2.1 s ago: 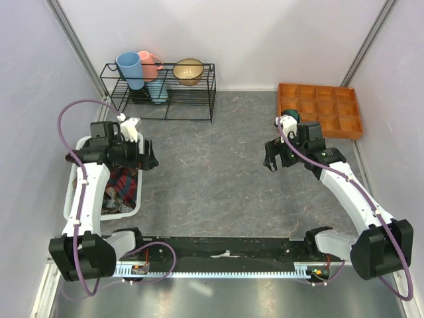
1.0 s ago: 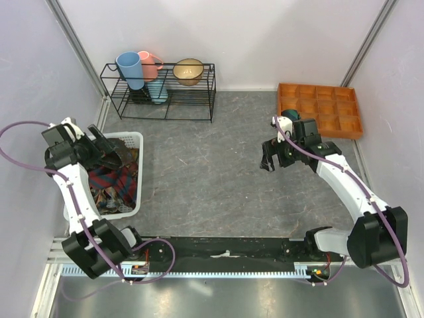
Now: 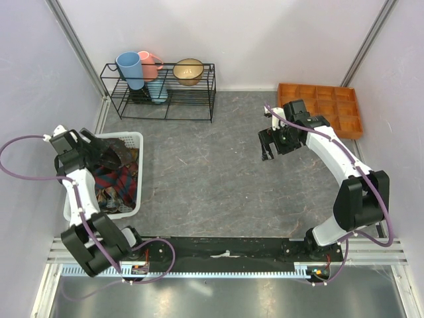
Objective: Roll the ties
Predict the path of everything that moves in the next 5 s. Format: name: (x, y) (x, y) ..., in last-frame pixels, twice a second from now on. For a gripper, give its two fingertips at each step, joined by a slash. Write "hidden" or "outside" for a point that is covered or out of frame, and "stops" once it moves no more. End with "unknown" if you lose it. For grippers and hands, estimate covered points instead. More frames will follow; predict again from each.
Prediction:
dark brown patterned tie: (110, 152) (110, 152) (110, 152) (110, 152) (113, 138) (148, 131) (220, 162) (220, 183) (219, 187) (226, 183) (239, 179)
robot's left gripper: (92, 158)/(104, 144) (91, 162)/(100, 150) (94, 169)/(102, 157) (94, 158)/(98, 152) (97, 145)/(97, 145) (153, 99)/(153, 99) (221, 142)/(221, 142) (204, 175)/(206, 177) (188, 156)/(197, 164) (189, 148)/(199, 154) (187, 150)/(197, 157)
robot's right gripper: (263, 158)/(281, 151) (264, 159)/(281, 152) (264, 159)/(281, 152) (264, 160)/(281, 152) (264, 160)/(281, 152) (263, 156)/(280, 150) (288, 150)/(305, 149) (278, 172)/(291, 163) (253, 175)/(260, 167) (253, 176)/(253, 176) (293, 167)/(293, 167)

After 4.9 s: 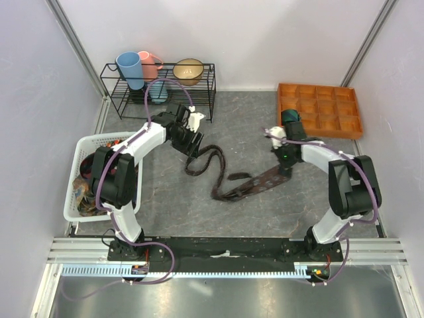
dark brown patterned tie: (235, 179) (254, 180) (254, 180) (254, 180) (251, 179) (248, 182) (247, 186) (246, 189) (250, 189) (260, 184) (260, 185)
robot's left gripper: (187, 150)/(197, 156) (189, 154)/(198, 161) (185, 154)/(195, 162) (189, 156)/(192, 159) (188, 150)/(188, 150) (162, 176)/(162, 177) (166, 173)/(169, 191) (183, 175)/(186, 191) (187, 167)/(187, 167) (179, 173)/(183, 192) (183, 154)/(194, 177)
robot's right gripper: (281, 166)/(281, 166) (298, 171)/(307, 167) (264, 167)/(274, 160) (276, 166)/(276, 166) (292, 167)/(292, 167) (300, 180)/(300, 180) (305, 186)/(311, 183) (297, 182)/(306, 178) (306, 180)/(307, 180) (320, 182)/(324, 182) (319, 166)/(335, 158)

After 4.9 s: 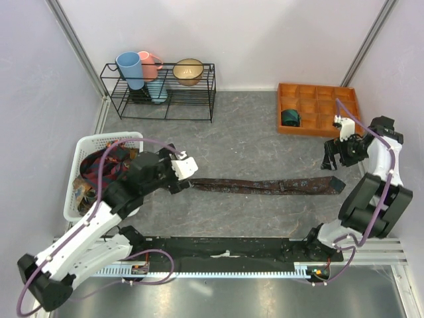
dark brown patterned tie: (260, 185) (260, 185) (260, 185) (260, 185) (260, 185) (260, 185) (260, 184) (261, 184) (261, 185) (264, 185) (270, 183)
robot's left gripper: (177, 154)/(188, 176) (190, 163)/(198, 181) (186, 167)/(195, 180) (183, 162)/(192, 173) (185, 165)/(189, 180) (200, 172)/(201, 187) (201, 174)/(201, 178) (197, 177)/(197, 178) (194, 179)/(194, 180) (199, 169)/(199, 187) (212, 178)/(211, 194)
robot's right gripper: (322, 167)/(338, 161) (310, 194)/(316, 179) (313, 193)/(314, 185) (314, 177)/(314, 177) (316, 184)/(320, 175) (311, 183)/(315, 181) (314, 185)/(318, 184) (314, 184)/(319, 183) (327, 179)/(332, 179) (333, 180)/(333, 180) (339, 178)/(339, 178)

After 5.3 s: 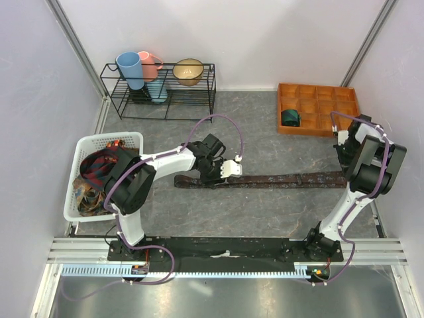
robot's left gripper: (215, 178)/(215, 188) (215, 174)/(215, 187) (193, 145)/(199, 164) (184, 155)/(187, 175) (180, 178)/(180, 194) (179, 181)/(179, 192) (186, 174)/(186, 181) (206, 179)/(206, 185) (205, 180)/(205, 186) (206, 178)/(206, 185) (194, 170)/(195, 183)
robot's right gripper: (344, 174)/(344, 174) (344, 169)/(346, 169) (336, 125)/(353, 121) (252, 129)/(263, 128) (212, 173)/(214, 174) (209, 181)/(209, 181) (210, 182)/(210, 182) (210, 182)/(211, 182) (212, 177)/(216, 179) (211, 179)/(214, 181) (215, 181)/(215, 181)

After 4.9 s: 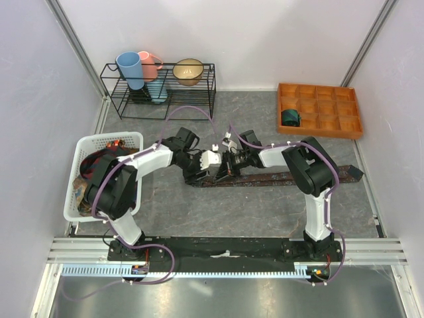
robot's left gripper: (200, 171)/(201, 184) (193, 174)/(194, 186) (204, 176)/(204, 182) (211, 179)/(211, 184) (211, 179)/(211, 183) (211, 179)/(211, 183) (211, 179)/(211, 183) (210, 175)/(210, 186) (207, 170)/(208, 185) (216, 172)/(215, 185) (216, 177)/(215, 184)

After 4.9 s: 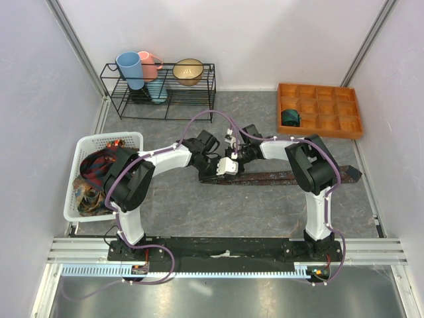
robot's left gripper: (216, 178)/(215, 183) (206, 172)/(205, 185) (207, 176)/(207, 183) (219, 176)/(219, 181) (220, 175)/(220, 180) (220, 175)/(220, 180) (220, 176)/(220, 180) (219, 176)/(219, 180) (218, 174)/(218, 183) (212, 169)/(212, 185) (220, 170)/(220, 185)
robot's right gripper: (219, 178)/(219, 178) (220, 179)/(220, 179) (220, 179)/(220, 179) (220, 179)/(220, 179) (221, 179)/(221, 179) (226, 172)/(228, 173) (222, 173)/(225, 175) (221, 174)/(224, 176) (223, 176)/(223, 176) stops

